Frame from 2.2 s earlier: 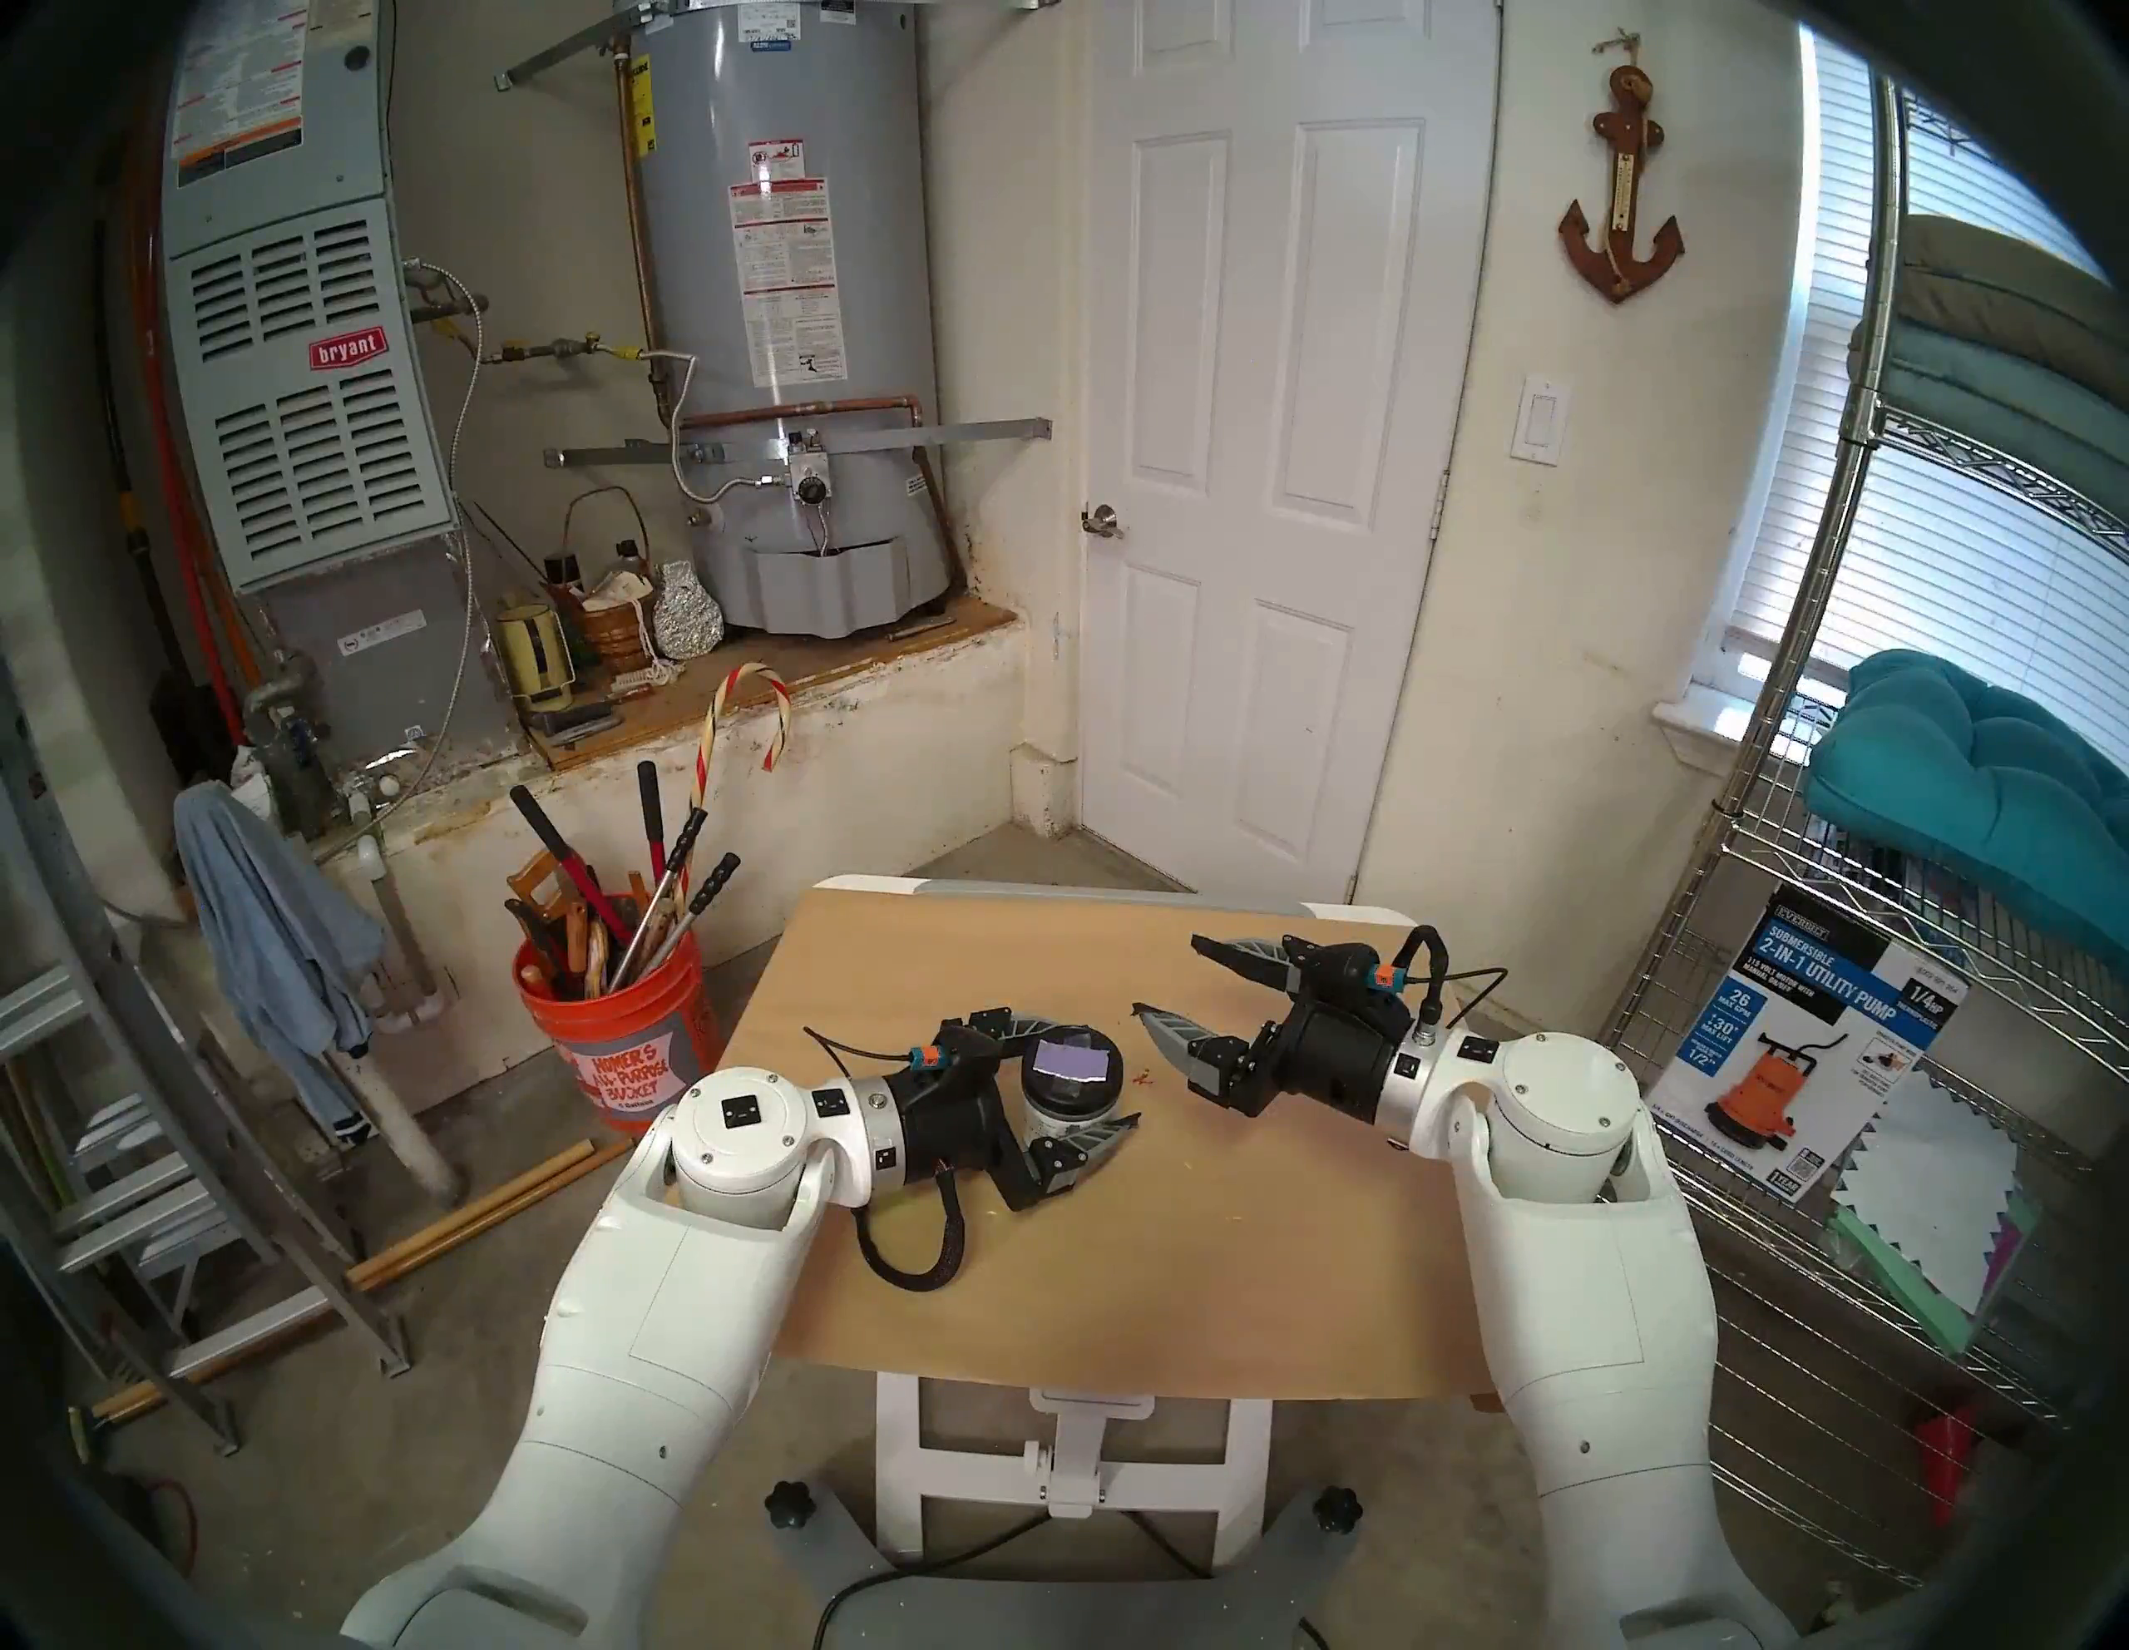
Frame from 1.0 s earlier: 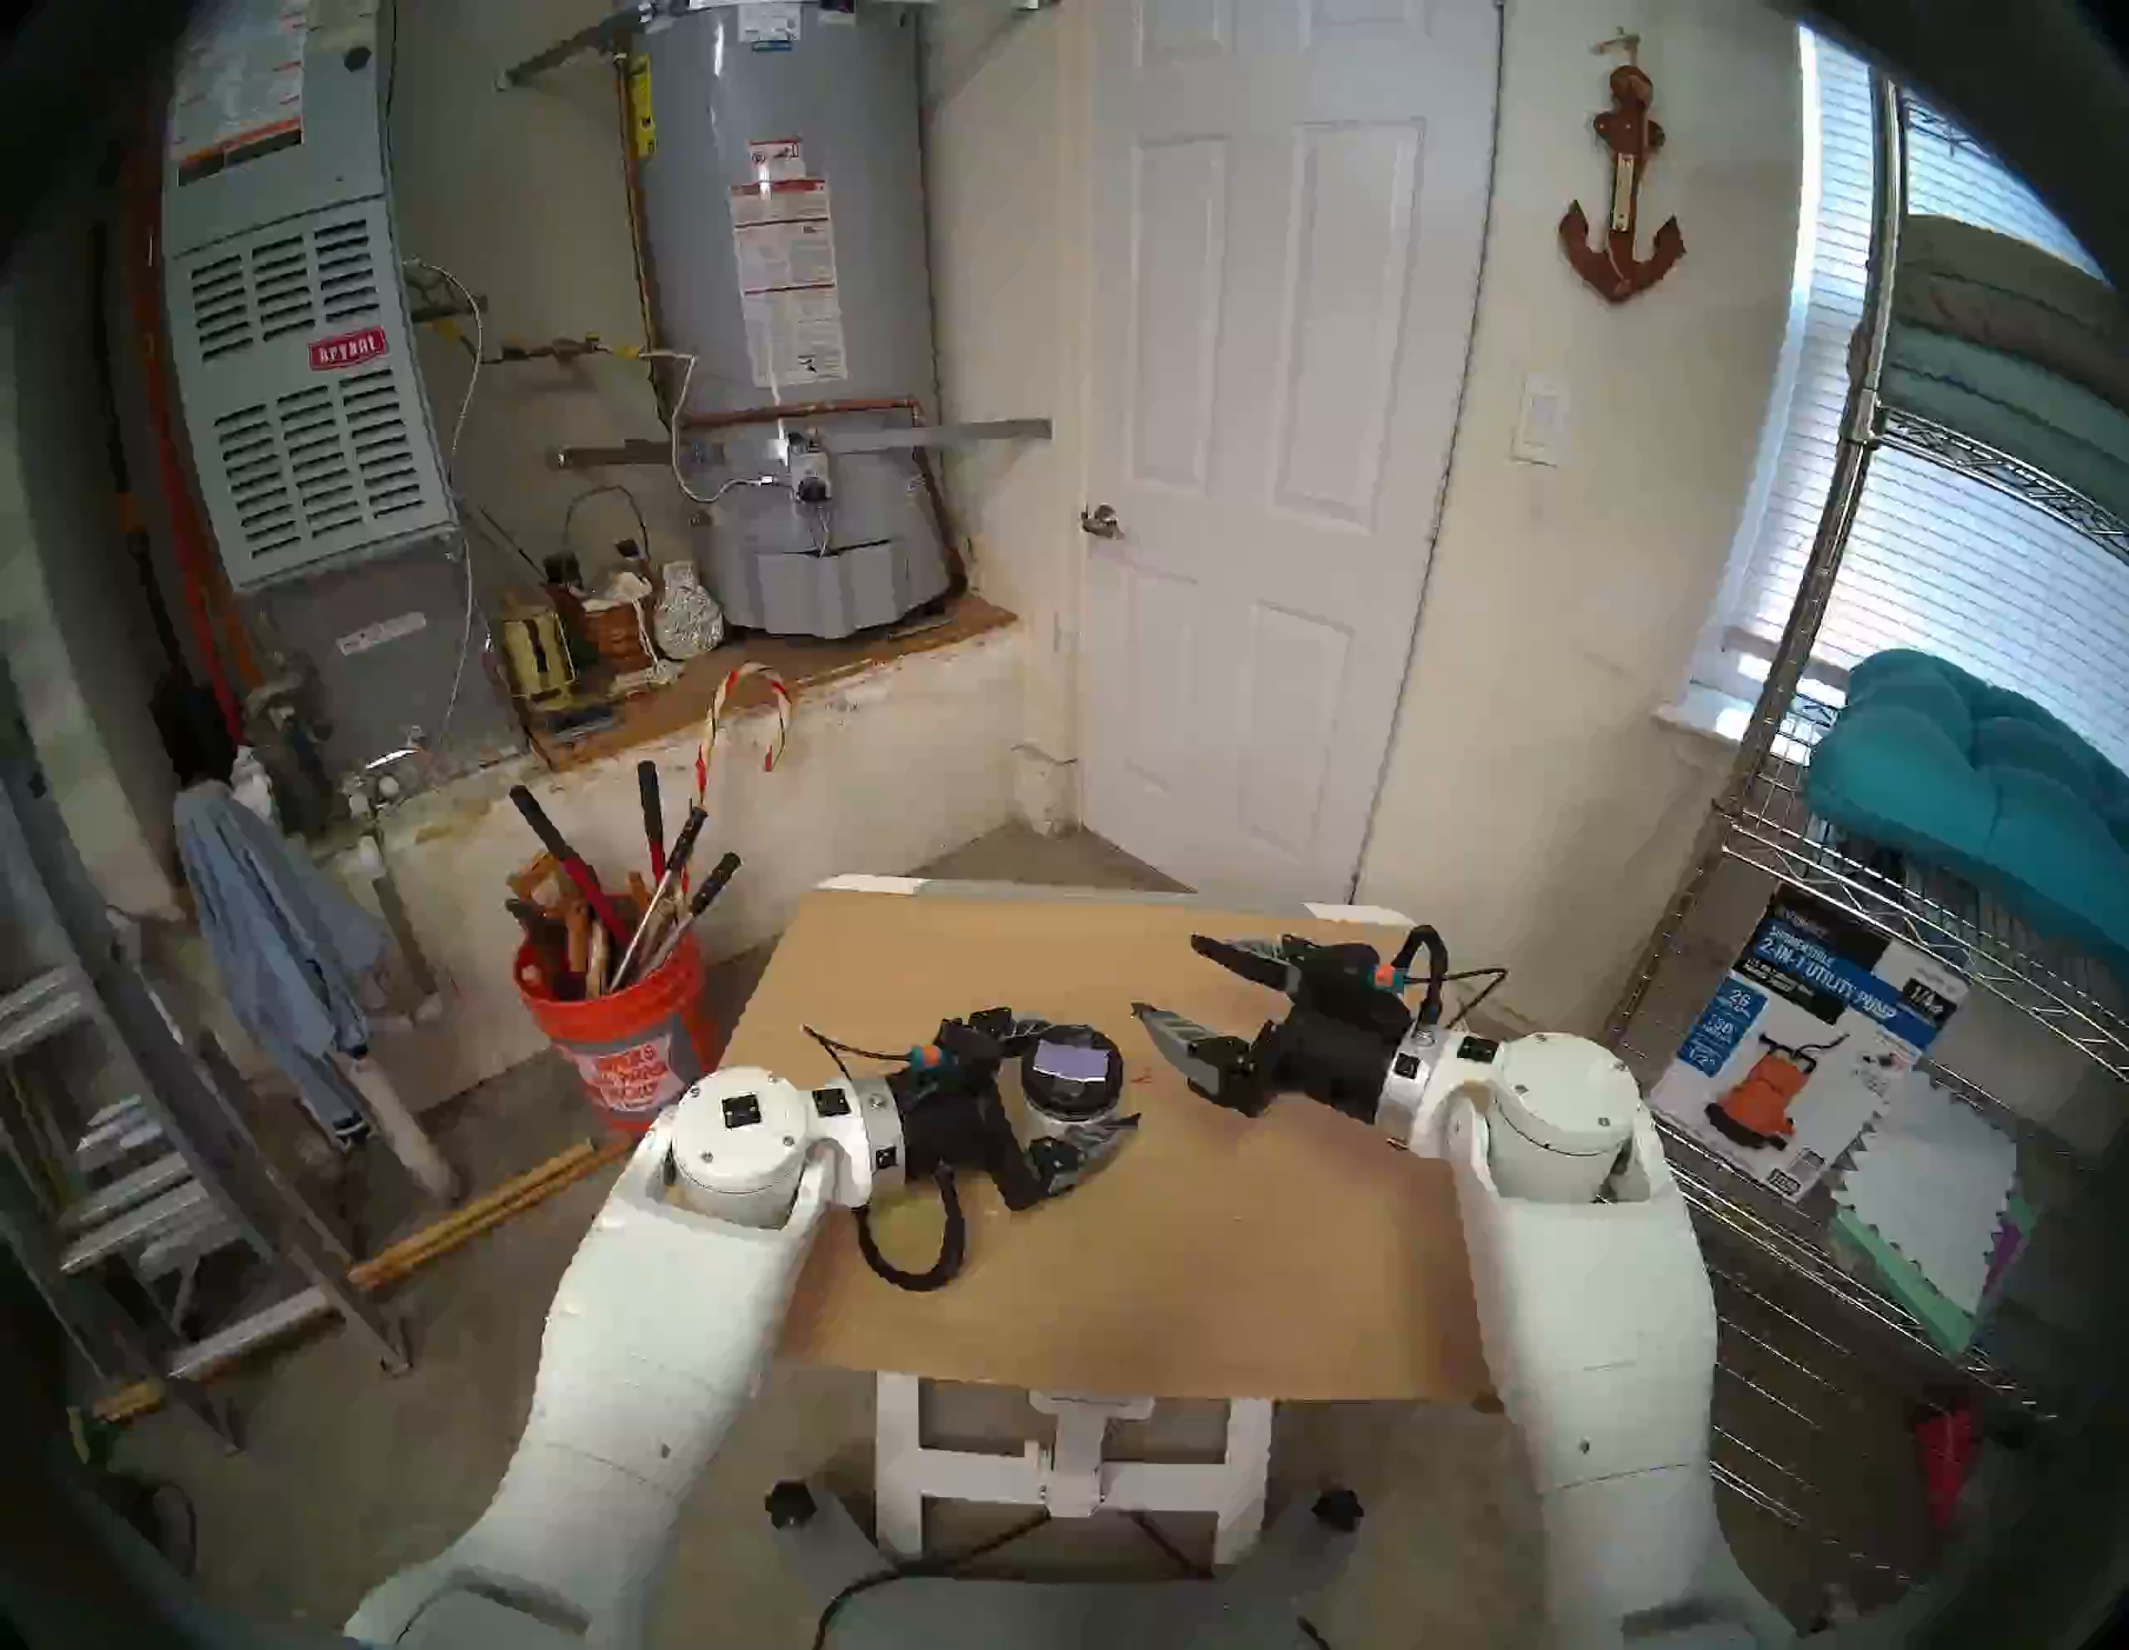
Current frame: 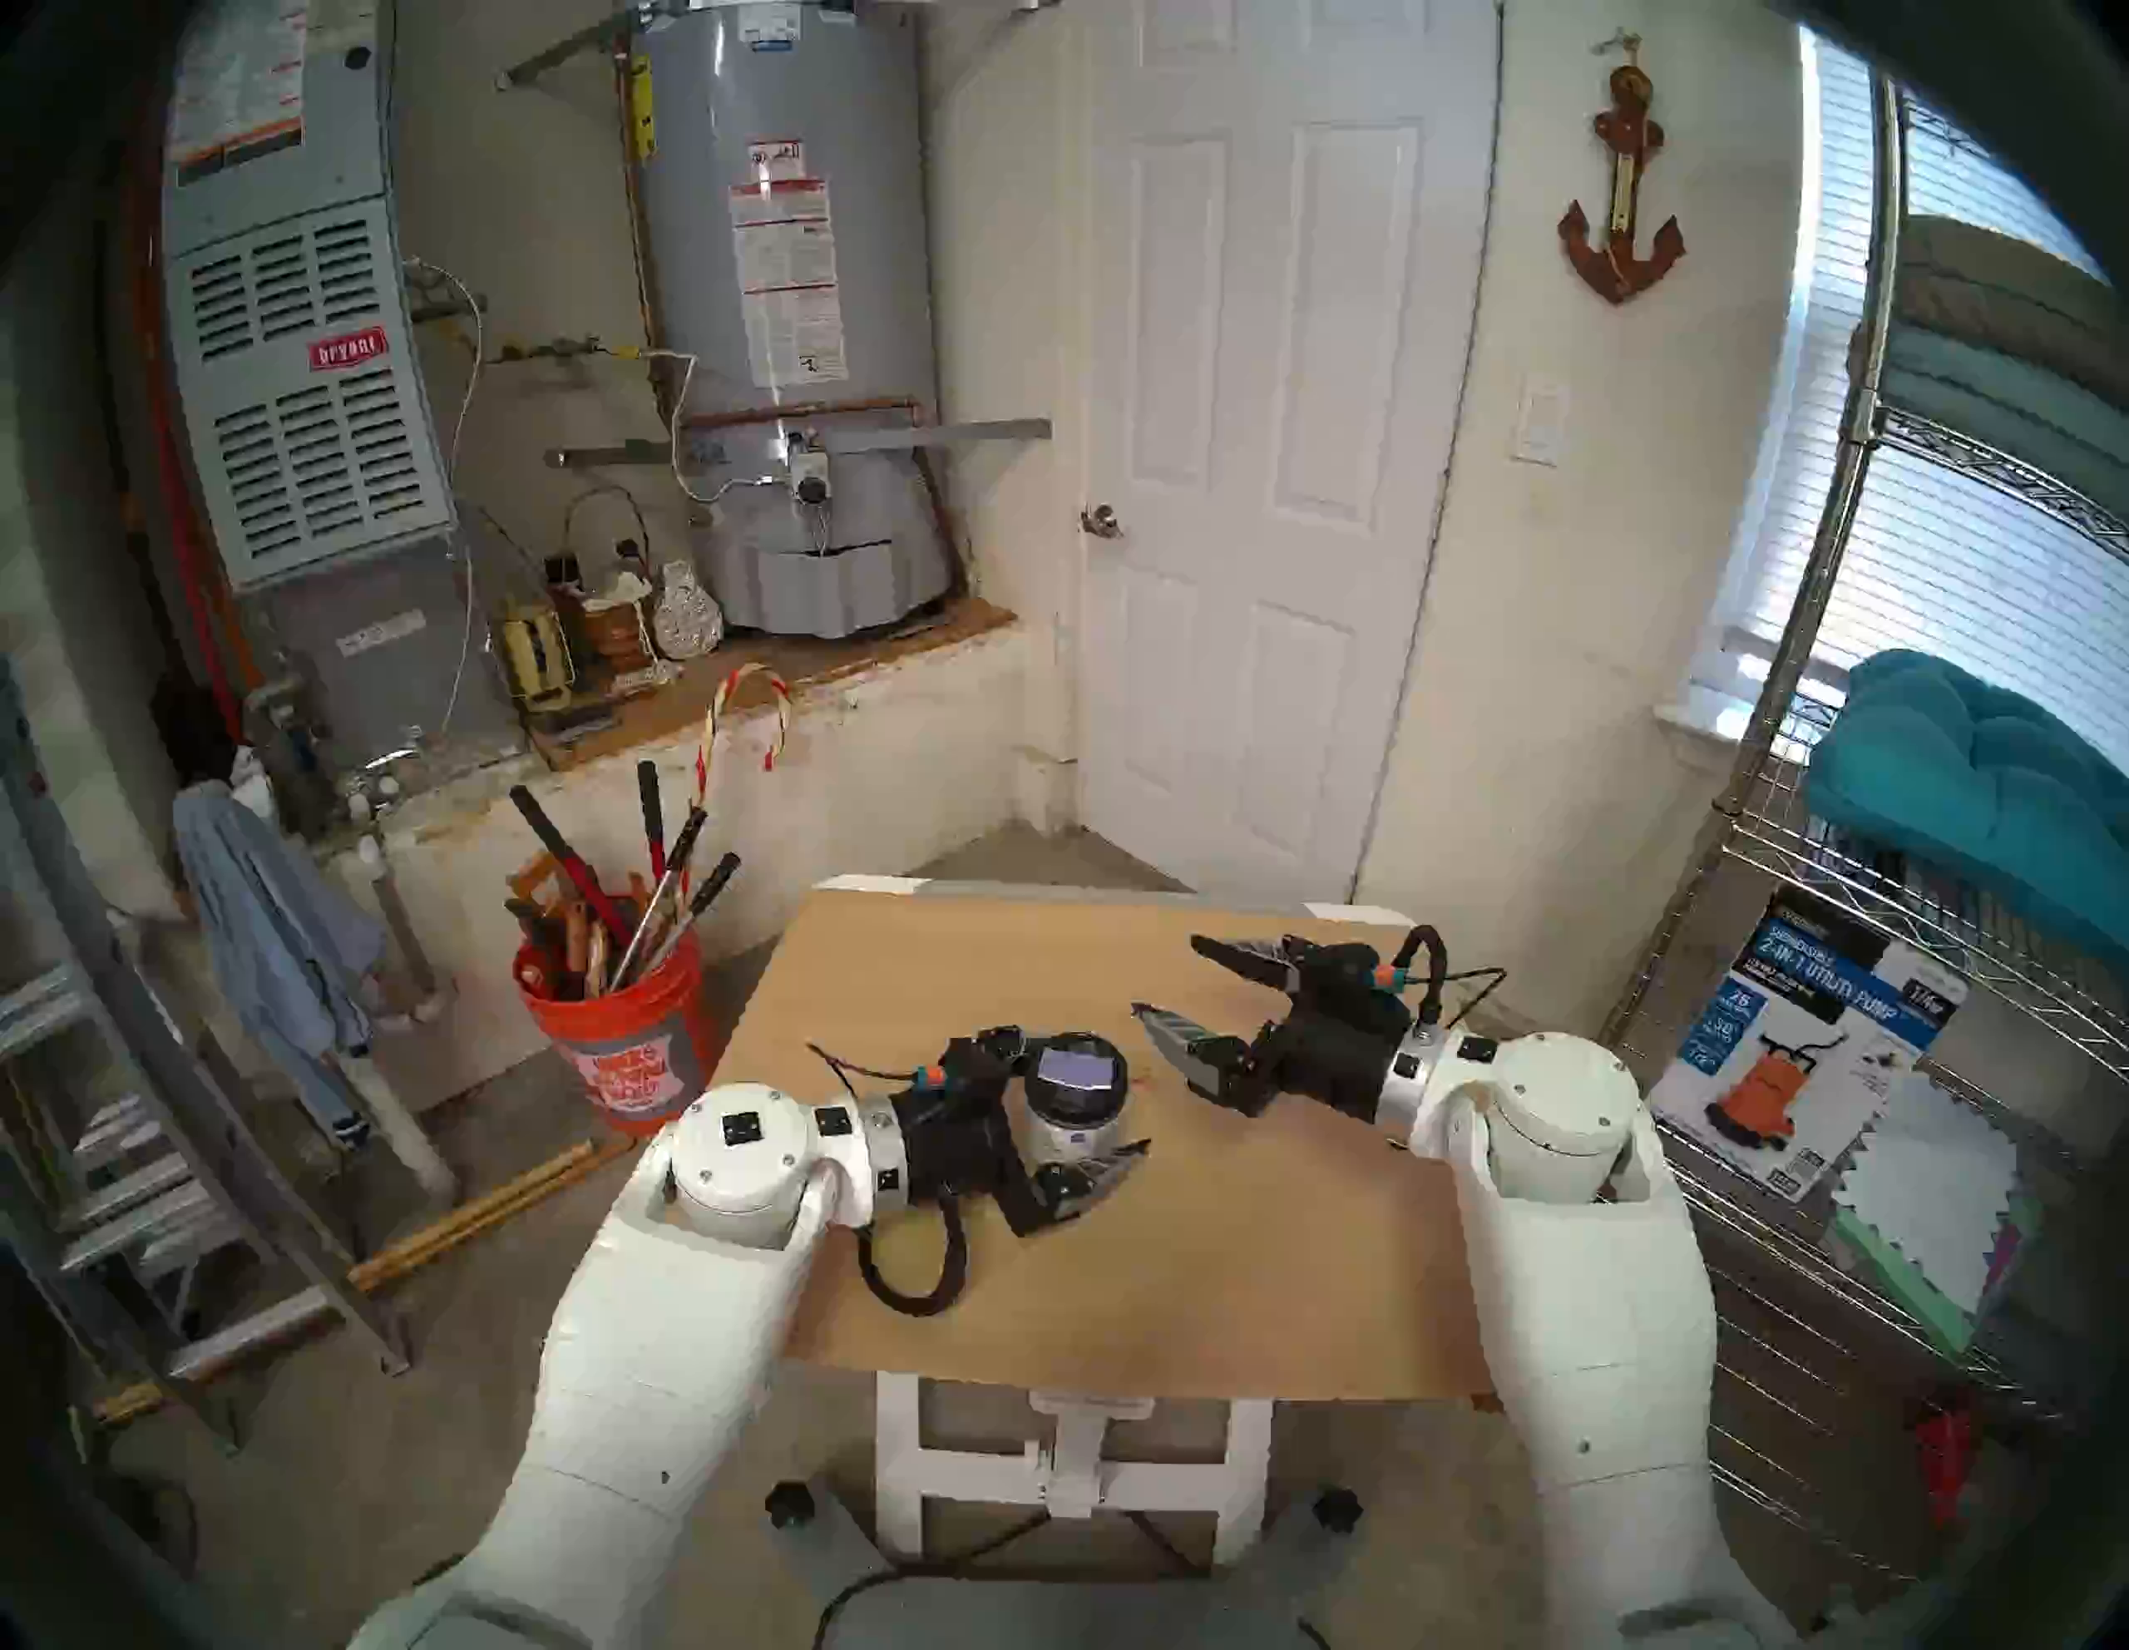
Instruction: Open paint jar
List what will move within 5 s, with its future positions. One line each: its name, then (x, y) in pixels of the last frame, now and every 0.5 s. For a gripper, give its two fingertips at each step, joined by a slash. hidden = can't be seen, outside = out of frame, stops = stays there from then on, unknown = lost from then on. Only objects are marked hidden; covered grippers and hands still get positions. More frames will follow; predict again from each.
robot's left gripper: (1094, 1056)/(1139, 1138) (1096, 1060)/(1142, 1136) (1118, 1081)/(1158, 1155) (1102, 1101)/(1138, 1171) (1125, 1131)/(1157, 1203) (1124, 1148)/(1145, 1208) (1106, 1123)/(1122, 1179) (1089, 1104)/(1100, 1158) (1104, 1085)/(1114, 1141) stops

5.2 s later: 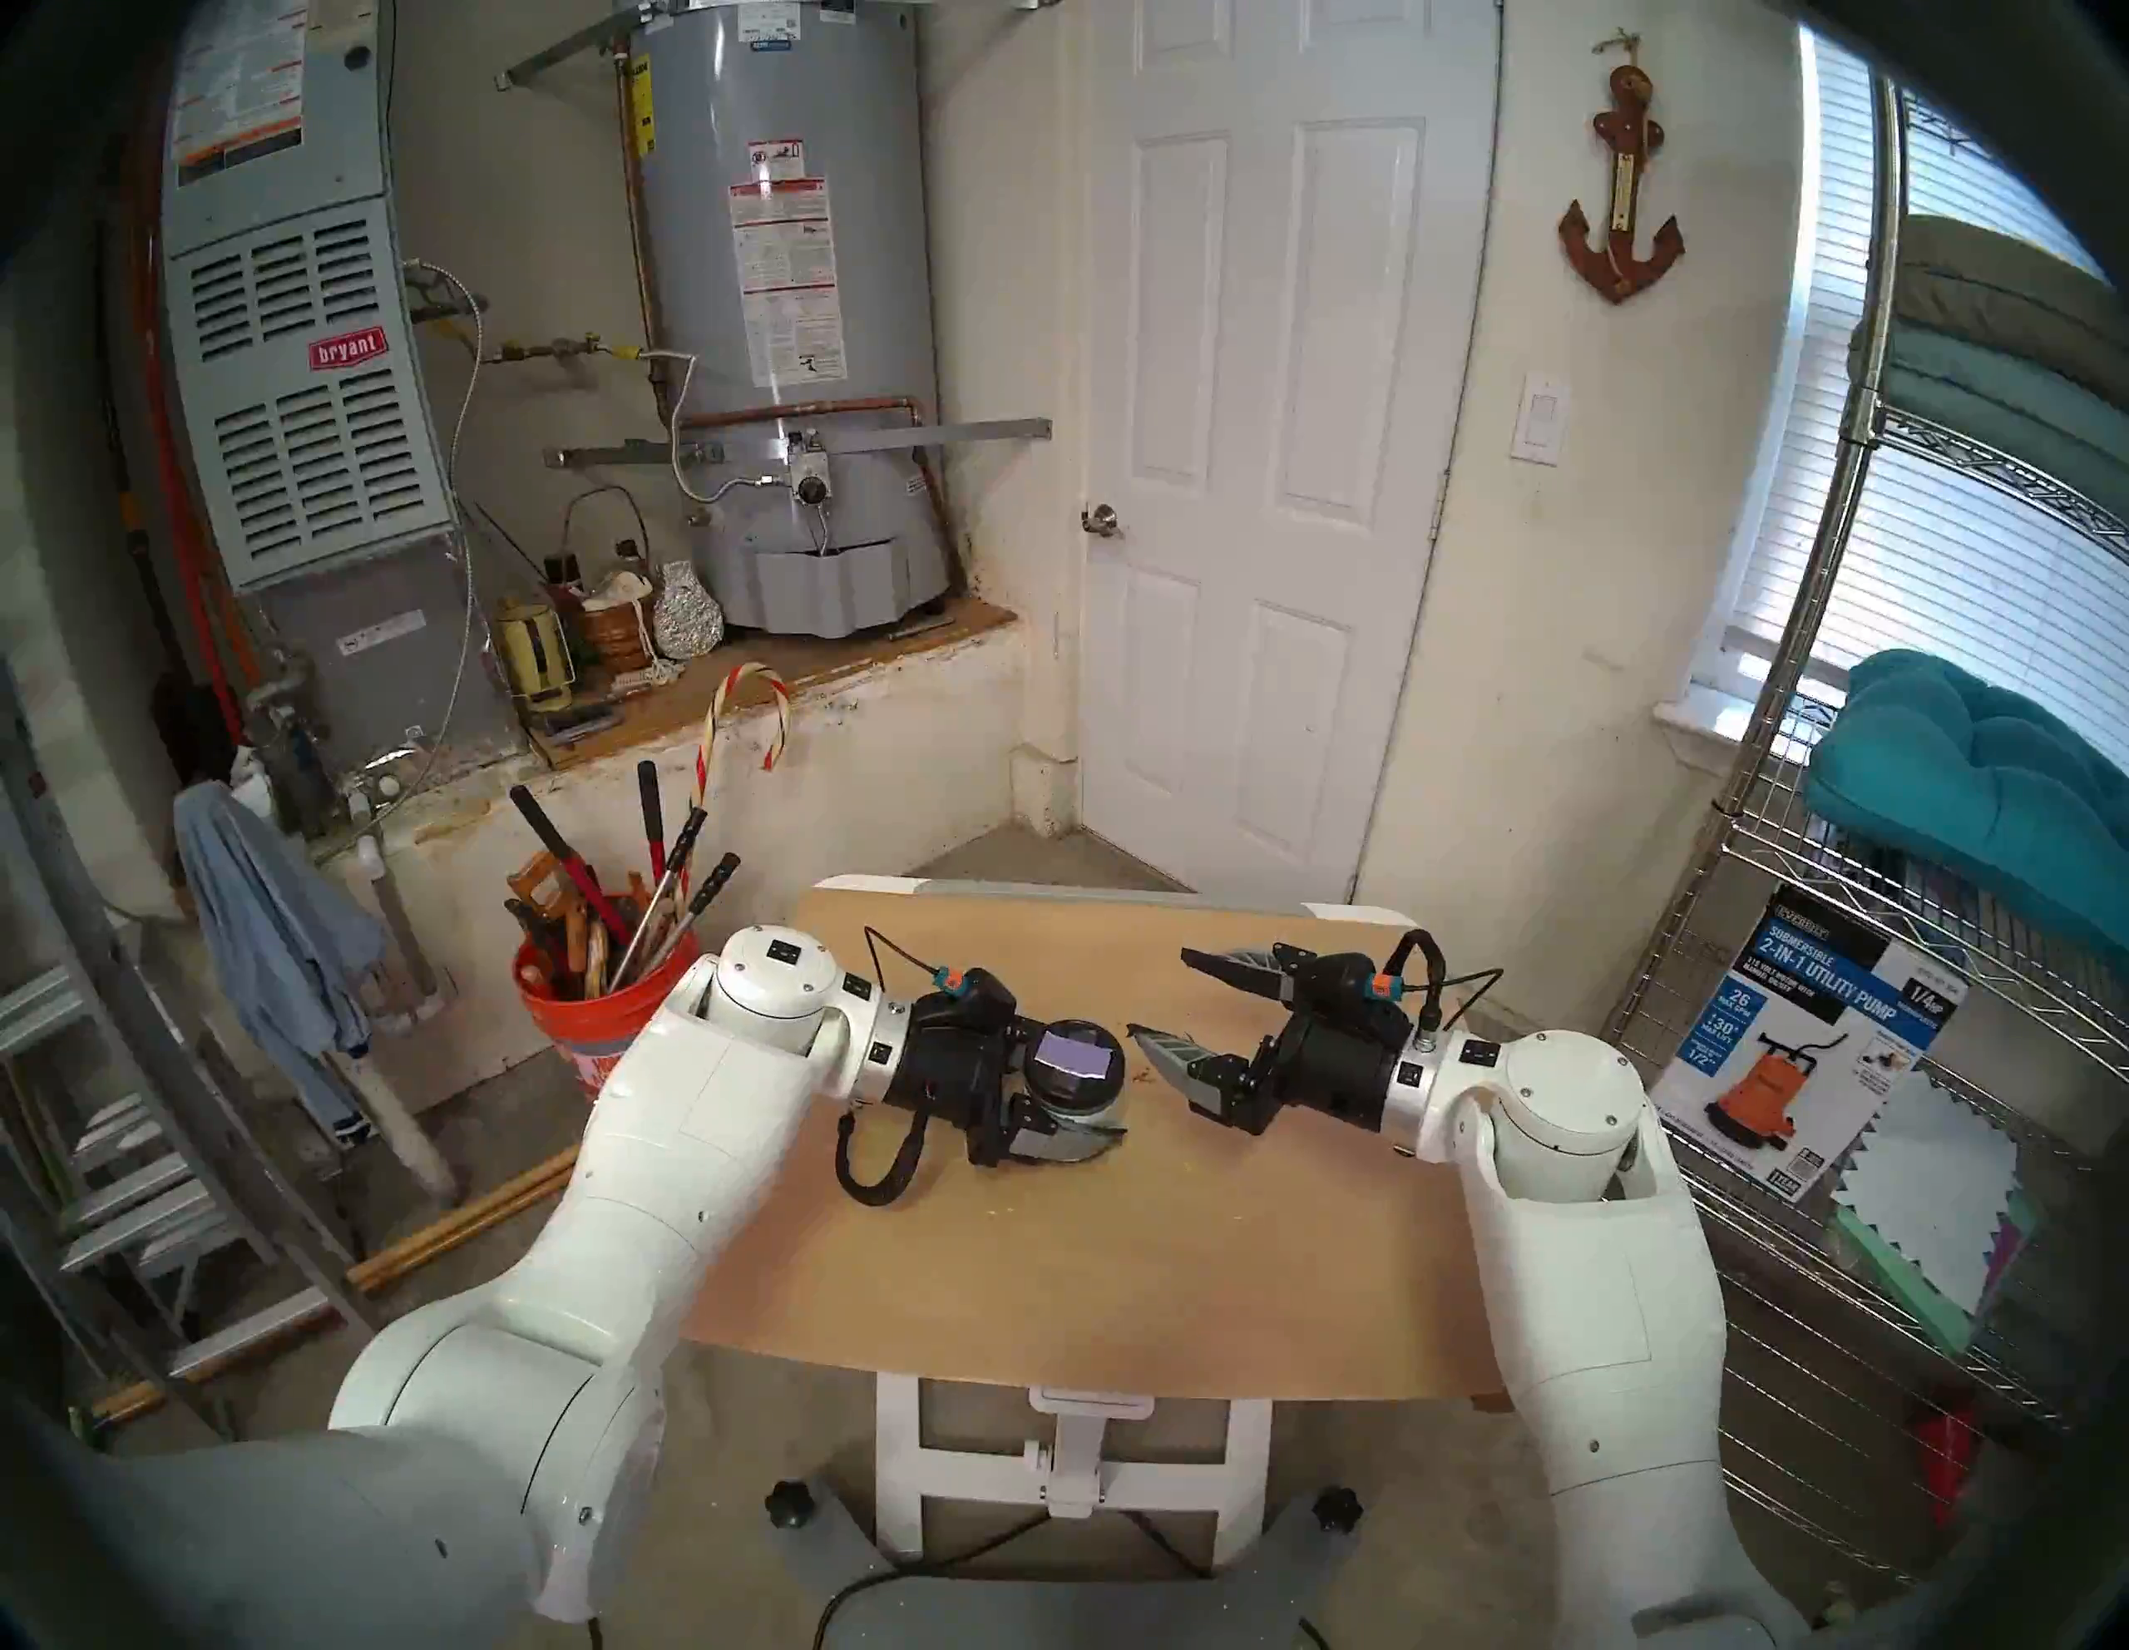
robot's right gripper: (1189, 957)/(1136, 1022) (1156, 984)/(1106, 1055) (1144, 1001)/(1095, 1072) (1121, 1025)/(1074, 1099) (1103, 1026)/(1053, 1102) (1090, 1024)/(1038, 1096) (1080, 1027)/(1035, 1092) (1065, 1044)/(1046, 1093) (1051, 1047)/(1046, 1101) (1038, 1042)/(1040, 1097) (1054, 970)/(1051, 1061)

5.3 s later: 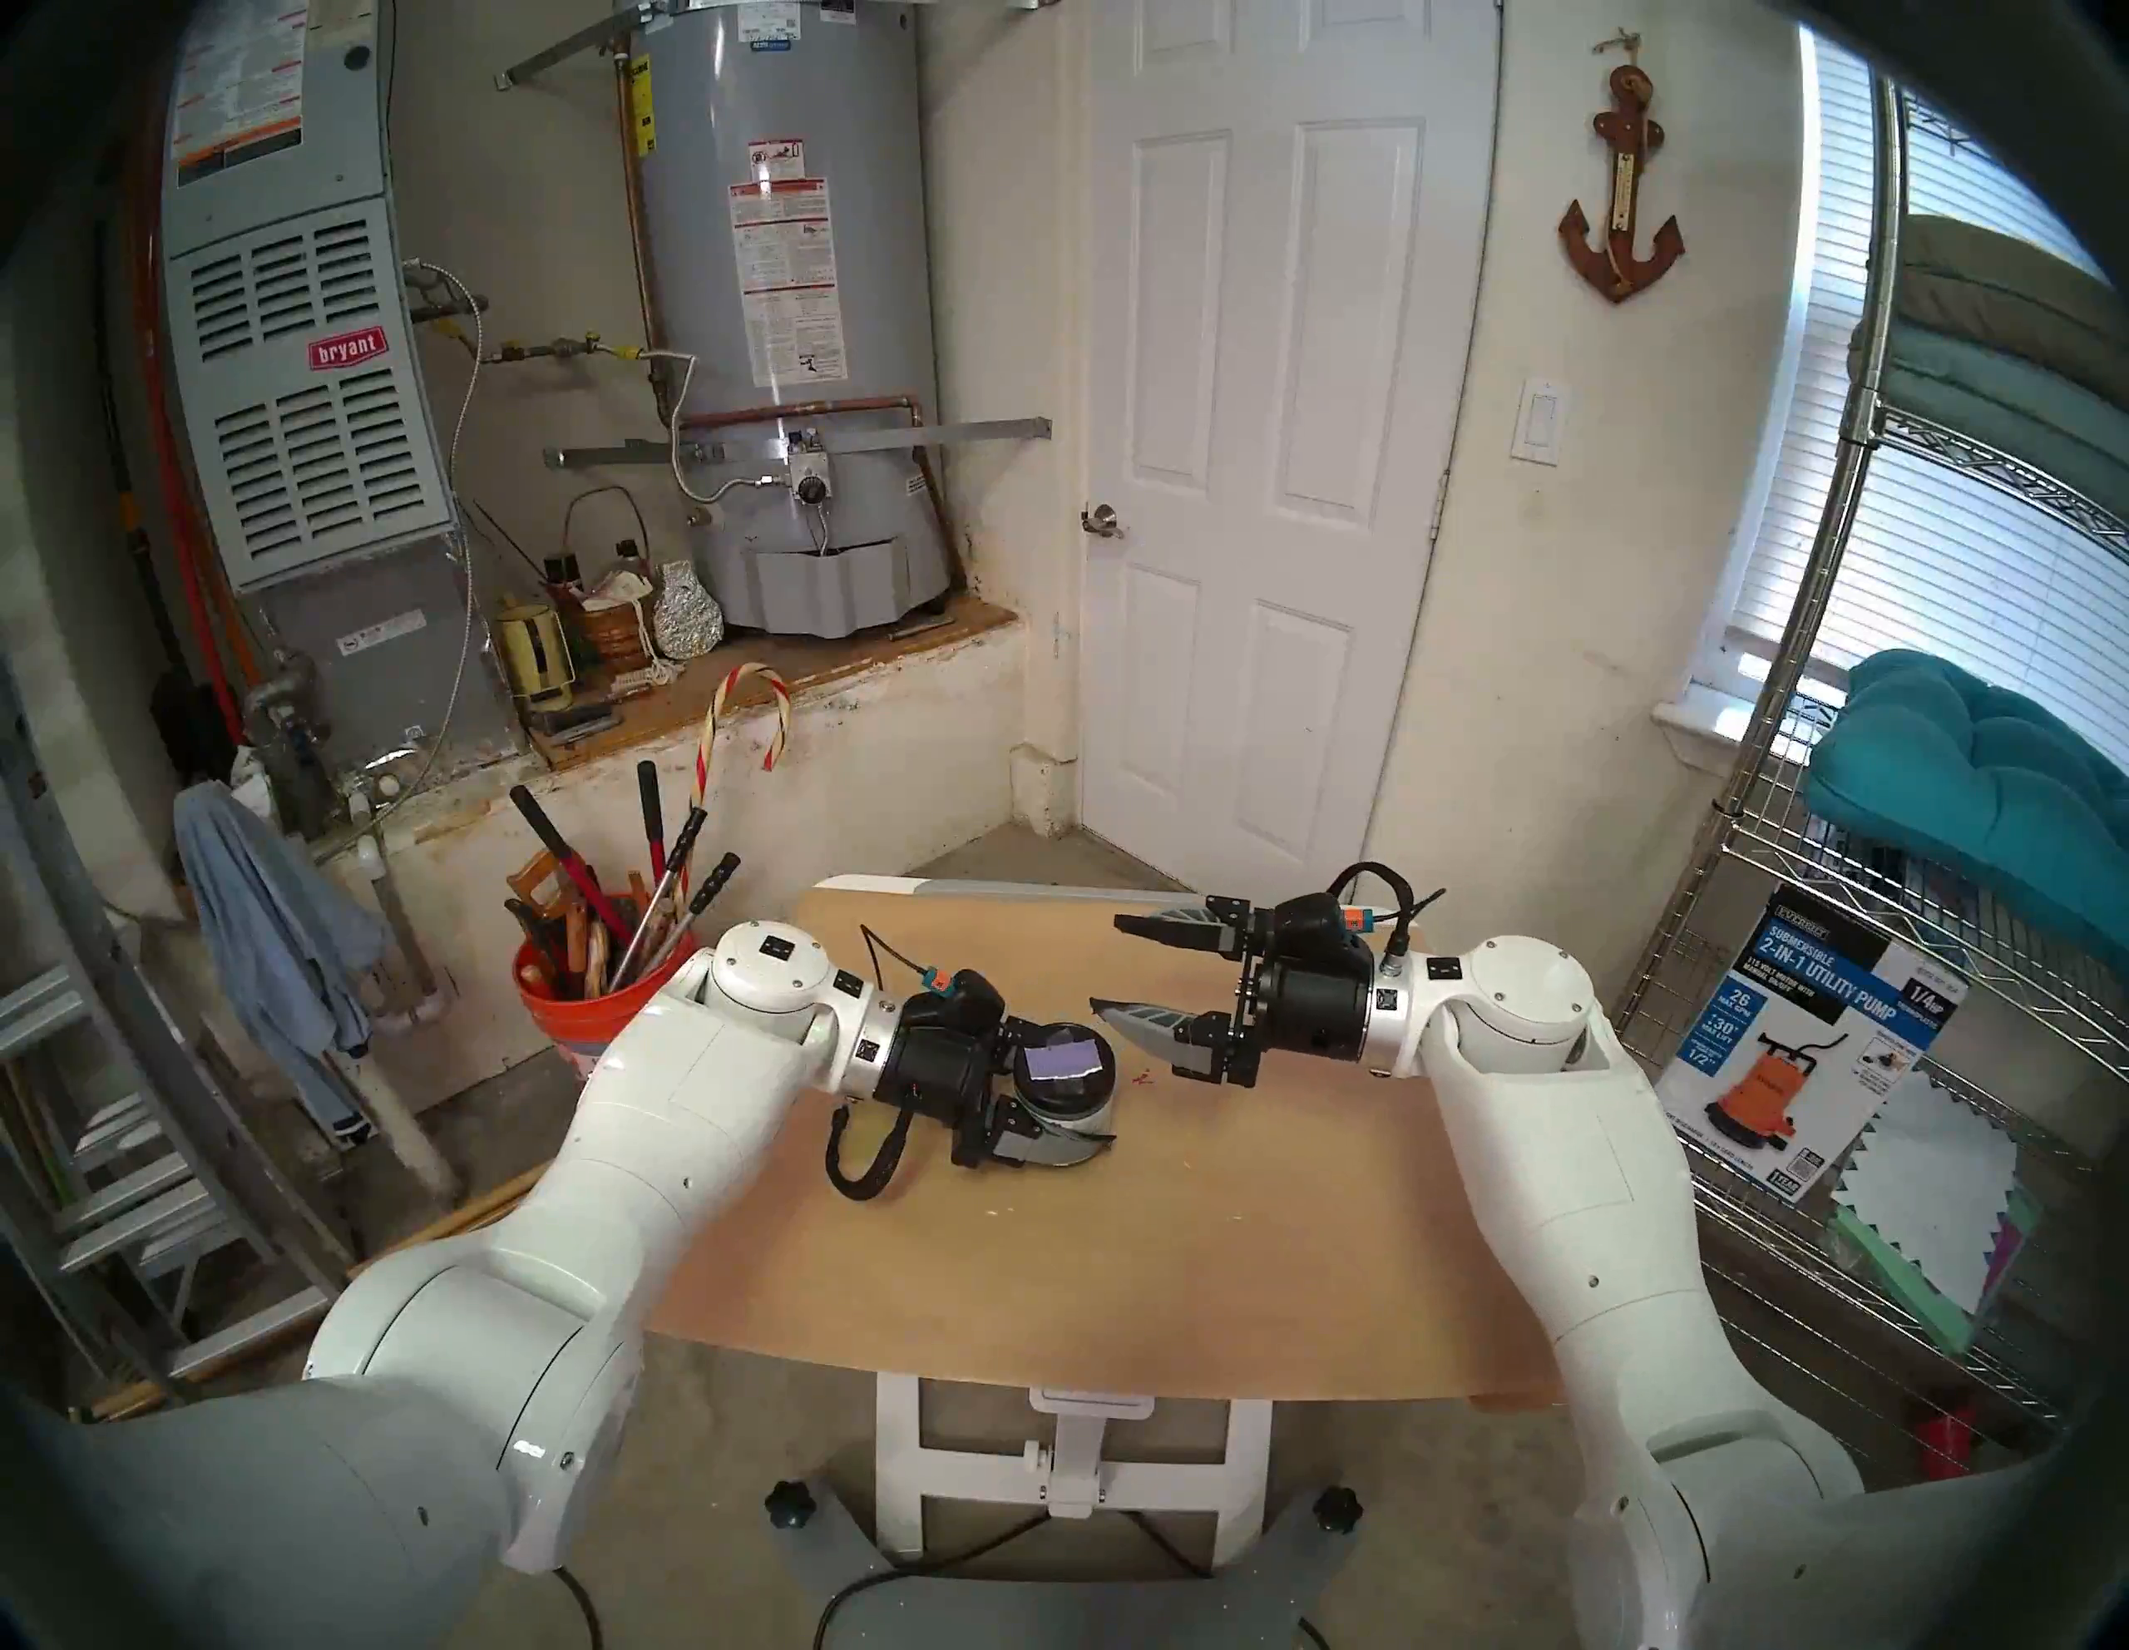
robot's right gripper: (1117, 927)/(1094, 1004) (1146, 968)/(1108, 1040) (1139, 993)/(1087, 1063) (1142, 1019)/(1072, 1082) (1128, 1036)/(1050, 1094) (1112, 1034)/(1036, 1091) (1089, 1035)/(1034, 1077) (1074, 1035)/(1043, 1080) (1060, 1029)/(1040, 1079) (1056, 1035)/(1048, 1084) (1055, 1038)/(1058, 1090)

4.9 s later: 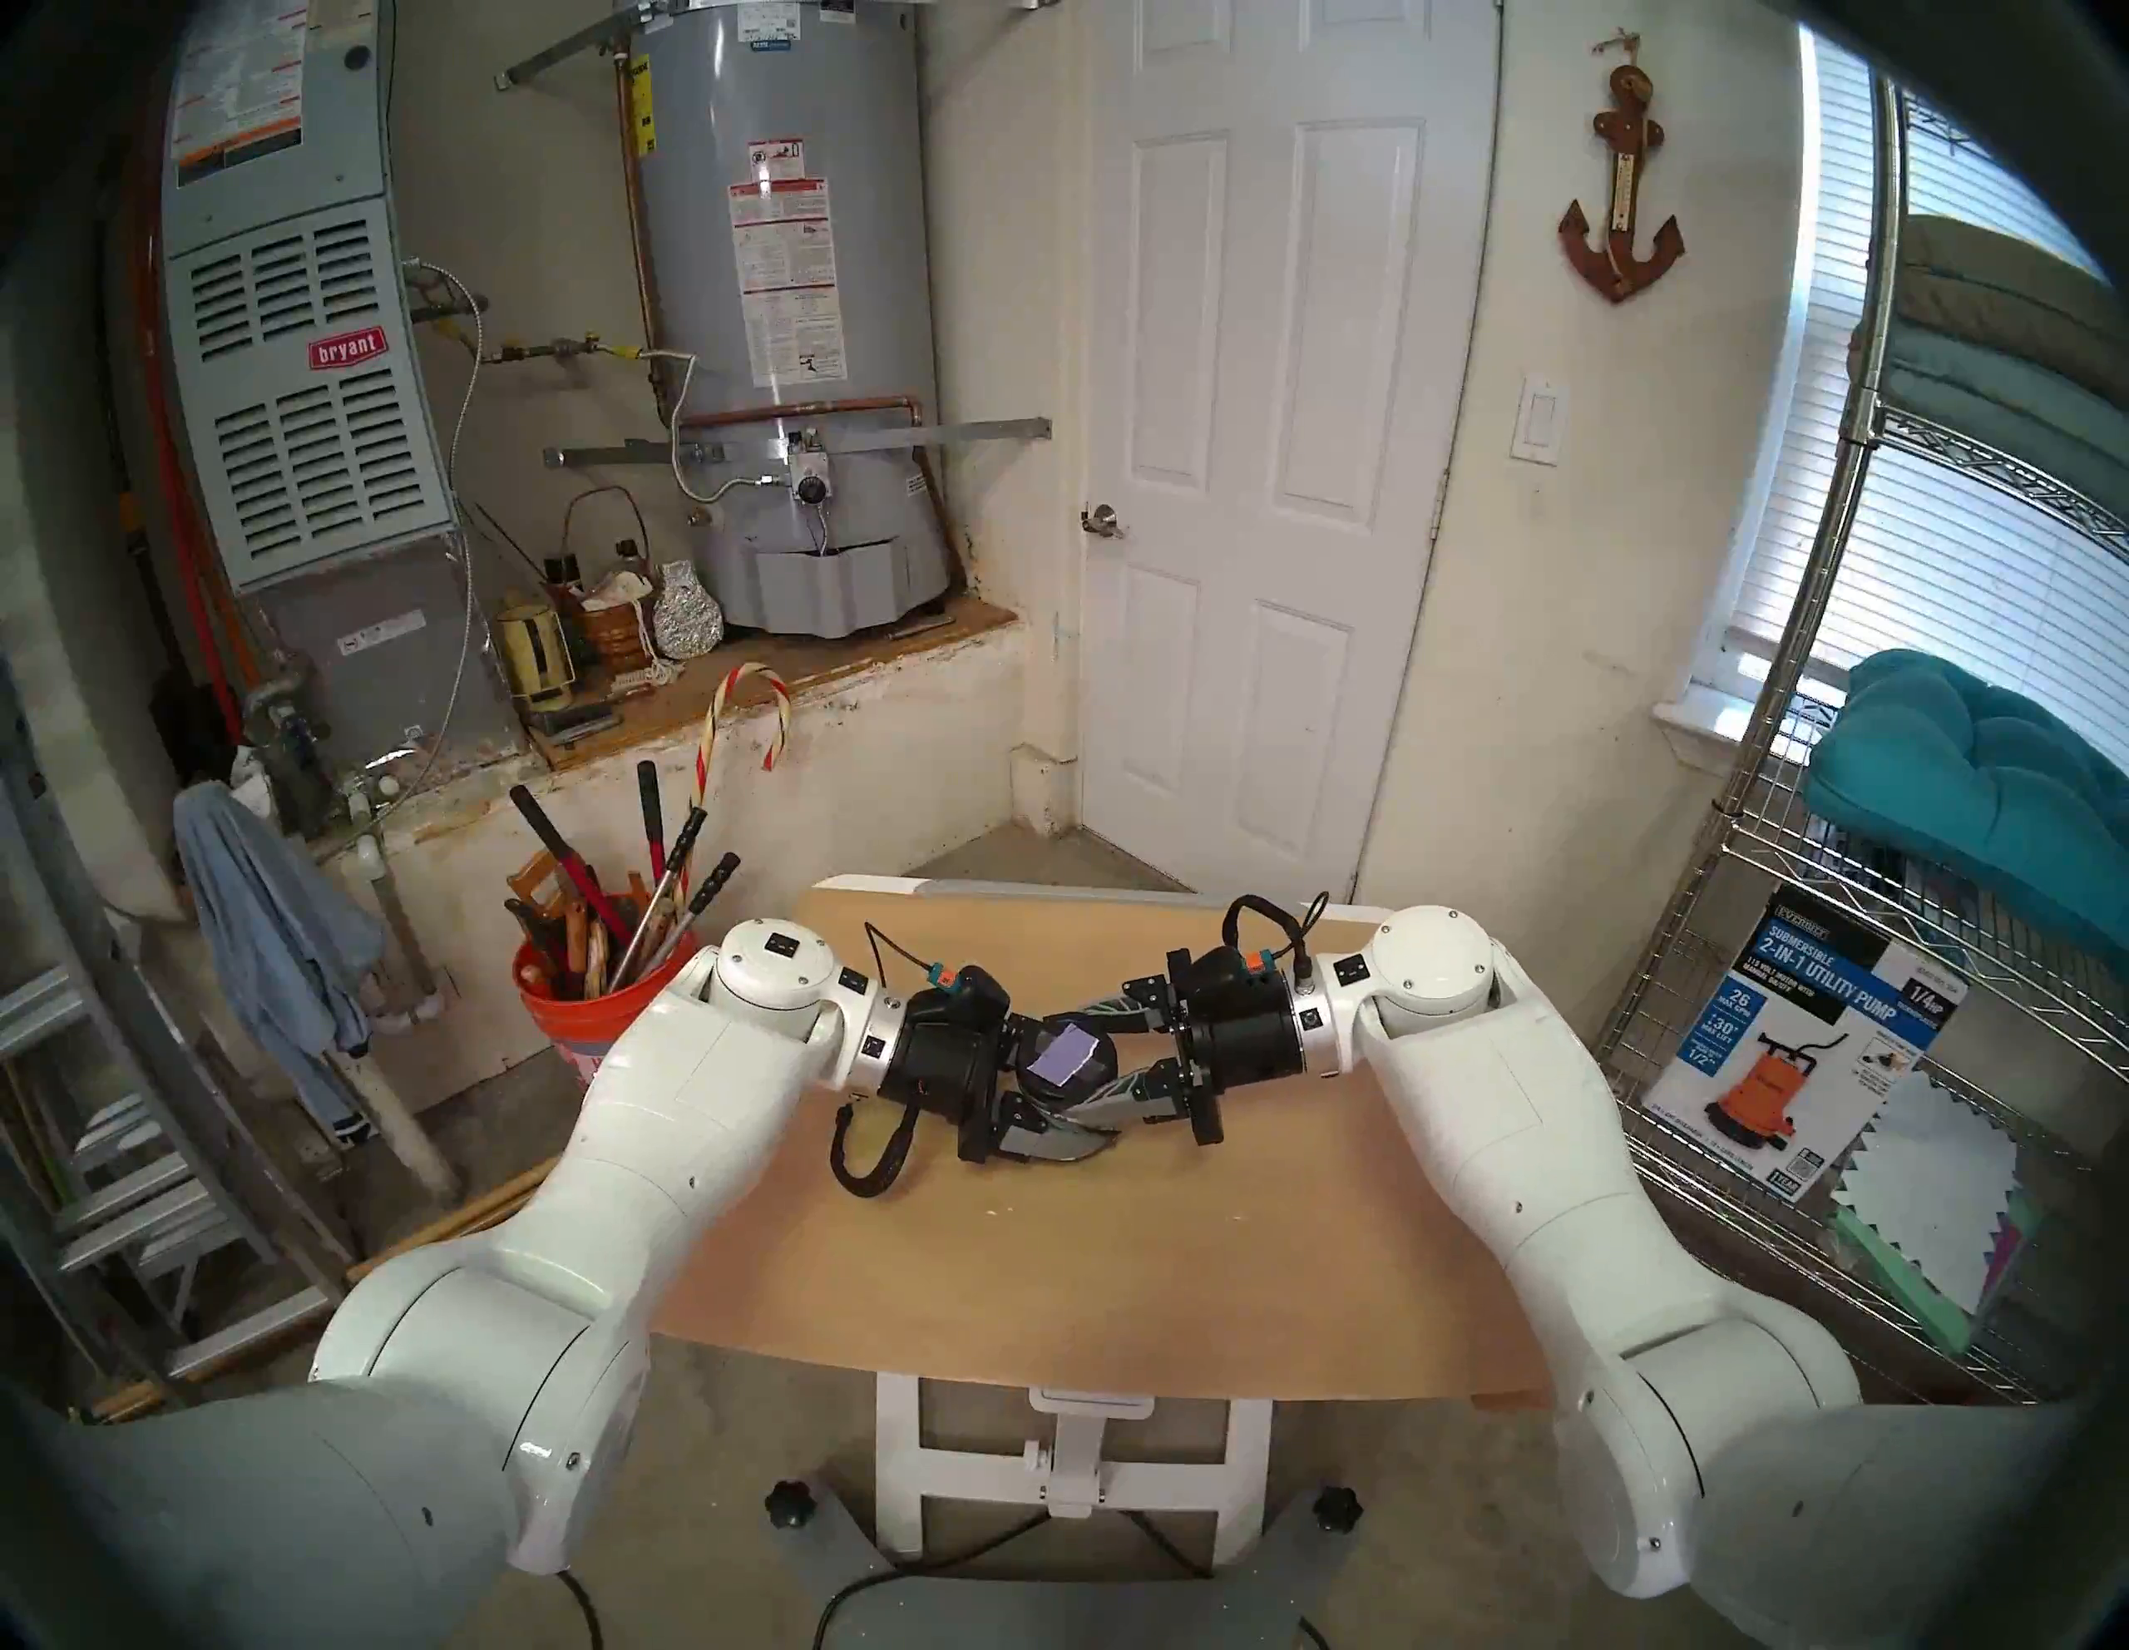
robot's right gripper: (1057, 1040)/(1059, 1091) (1040, 1032)/(1046, 1083) (1076, 995)/(1083, 1087) (1133, 986)/(1140, 1075) (1198, 945)/(1188, 1020) (1171, 1009)/(1152, 1085) (1160, 1023)/(1128, 1096) (1157, 1033)/(1107, 1100) (1160, 1039)/(1085, 1100) (1186, 1061)/(1096, 1109) (1204, 1043)/(1104, 1079)

